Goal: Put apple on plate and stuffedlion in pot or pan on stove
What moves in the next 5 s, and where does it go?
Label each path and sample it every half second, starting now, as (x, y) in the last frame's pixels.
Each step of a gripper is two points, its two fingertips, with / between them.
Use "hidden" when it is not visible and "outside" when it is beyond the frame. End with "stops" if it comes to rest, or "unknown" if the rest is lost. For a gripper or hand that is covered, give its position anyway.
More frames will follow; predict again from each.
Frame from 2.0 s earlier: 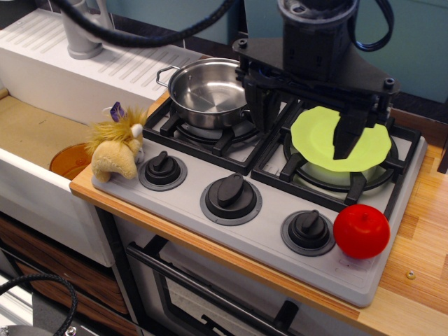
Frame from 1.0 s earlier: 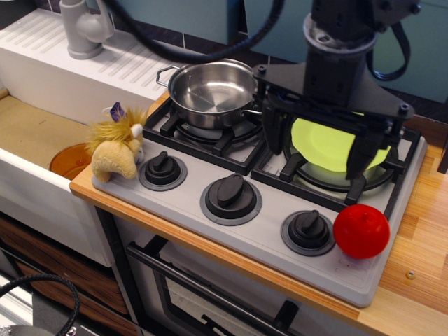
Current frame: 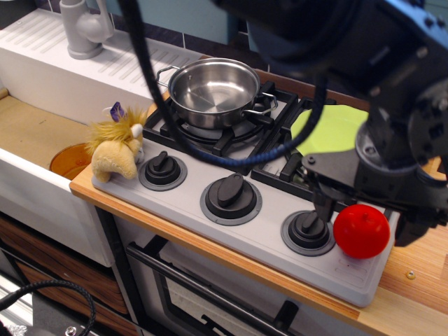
red apple: (361, 232) (361, 232) (363, 232) (364, 224) (362, 184) (361, 144) (342, 103) (328, 109) (334, 112) stops
black two-finger gripper: (325, 221)/(401, 246) (325, 234)/(398, 259) (327, 239)/(395, 265) (327, 234)/(392, 260) (322, 195)/(392, 220) (318, 156)/(392, 180) (307, 113)/(365, 134) (297, 119)/(351, 136) (301, 136)/(358, 154) (311, 113)/(375, 134) (281, 81)/(345, 102)

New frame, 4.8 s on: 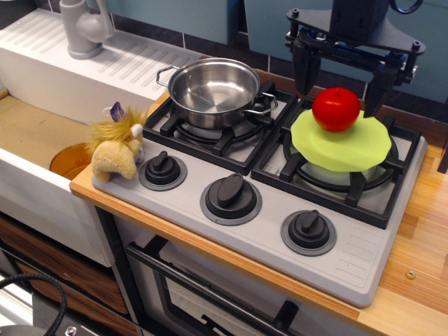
yellow stuffed lion: (117, 146) (117, 146) (117, 146) (117, 146) (117, 146) (117, 146) (117, 146) (116, 146) (112, 141) (117, 136) (133, 78)
black two-finger gripper: (304, 95)/(368, 117) (248, 61)/(311, 80) (167, 43)/(223, 67) (108, 75)/(160, 98) (88, 85)/(138, 107) (87, 90)/(139, 111) (103, 118)/(156, 139) (96, 135)/(147, 157) (90, 137)/(136, 158) (97, 137)/(139, 155) (113, 82)/(155, 101)

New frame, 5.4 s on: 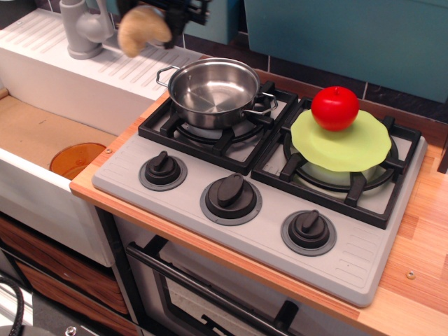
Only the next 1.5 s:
yellow stuffed lion: (147, 21) (215, 56) (224, 82) (225, 91)
black two-finger gripper: (126, 27)/(169, 48) (190, 57)/(238, 73) (193, 64)/(247, 81) (206, 65)/(265, 82)

